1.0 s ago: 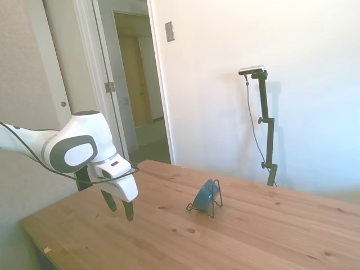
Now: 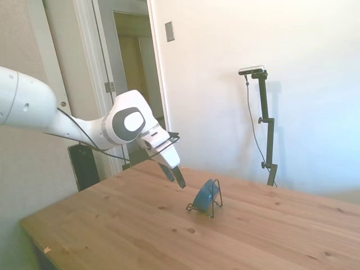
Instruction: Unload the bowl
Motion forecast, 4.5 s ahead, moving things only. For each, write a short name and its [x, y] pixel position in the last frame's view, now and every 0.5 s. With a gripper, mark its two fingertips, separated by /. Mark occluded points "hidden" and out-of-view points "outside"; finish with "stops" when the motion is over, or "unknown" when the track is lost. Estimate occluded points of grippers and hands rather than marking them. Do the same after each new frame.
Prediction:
blue bowl: [205, 196] [205, 196] [205, 196] [205, 196] [205, 196] [204, 196] [203, 196] [173, 182] [137, 201] [141, 209]
gripper: [183, 185]/[174, 179] [202, 189]/[193, 183] [209, 198]/[200, 191] [212, 204]/[203, 197] [212, 204]/[204, 198] [209, 204]/[205, 201] [206, 202]/[206, 201] [182, 184]/[182, 184] [148, 203]/[148, 203] [153, 215]/[153, 215]

